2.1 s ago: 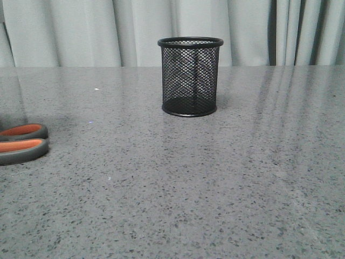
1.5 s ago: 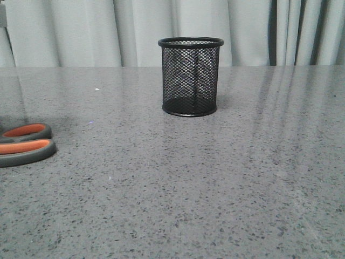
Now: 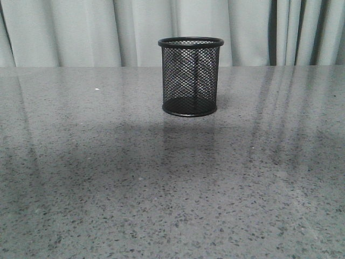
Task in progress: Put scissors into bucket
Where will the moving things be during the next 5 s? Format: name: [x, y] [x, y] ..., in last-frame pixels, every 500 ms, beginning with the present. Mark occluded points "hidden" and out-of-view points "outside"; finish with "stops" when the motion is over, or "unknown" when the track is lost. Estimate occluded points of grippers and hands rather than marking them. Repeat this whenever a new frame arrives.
gray and orange scissors: hidden hidden hidden hidden hidden [212, 22] [215, 32] [212, 40] [210, 45] stops

